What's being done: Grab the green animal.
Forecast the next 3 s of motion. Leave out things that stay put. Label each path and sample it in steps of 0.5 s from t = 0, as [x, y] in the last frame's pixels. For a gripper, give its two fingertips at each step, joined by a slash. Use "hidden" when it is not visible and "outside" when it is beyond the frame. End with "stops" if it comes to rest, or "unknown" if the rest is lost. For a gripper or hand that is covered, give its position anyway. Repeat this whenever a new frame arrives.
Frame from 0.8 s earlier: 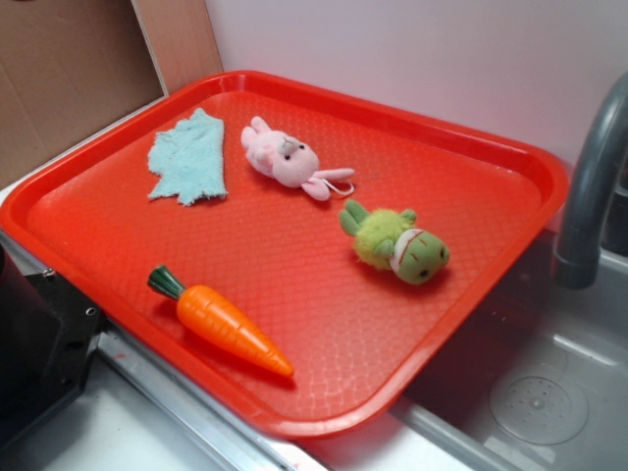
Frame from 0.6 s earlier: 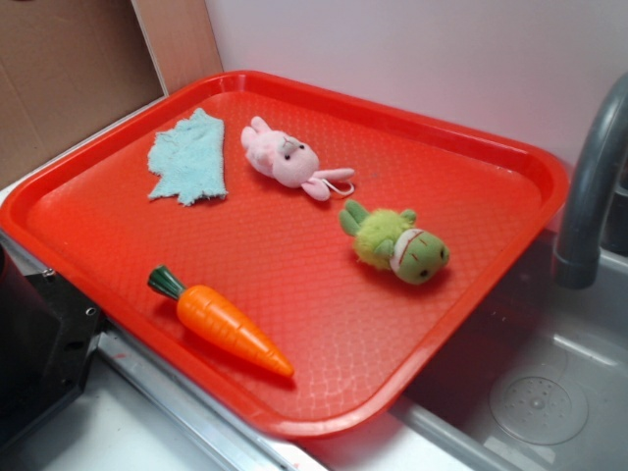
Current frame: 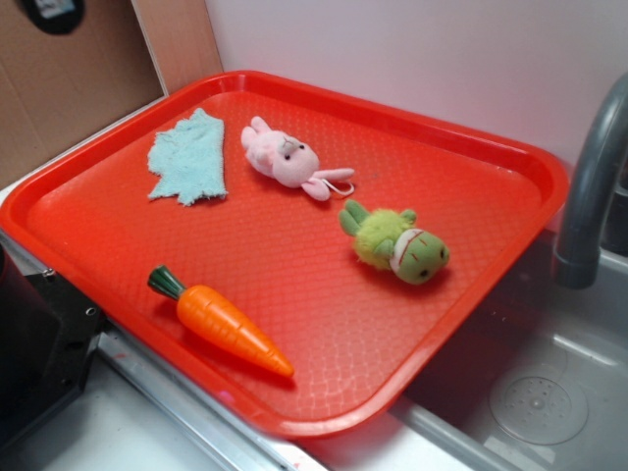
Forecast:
green plush animal: [396, 243] [396, 243] [396, 243] [396, 243] [401, 241] [384, 214] [309, 135]
robot's right gripper: outside/[79, 25] [200, 40]/[192, 94] [322, 102]/[285, 161] [389, 174]/[345, 232] [417, 229]/[376, 285] [411, 243]/[385, 279] [316, 147]/[313, 176]

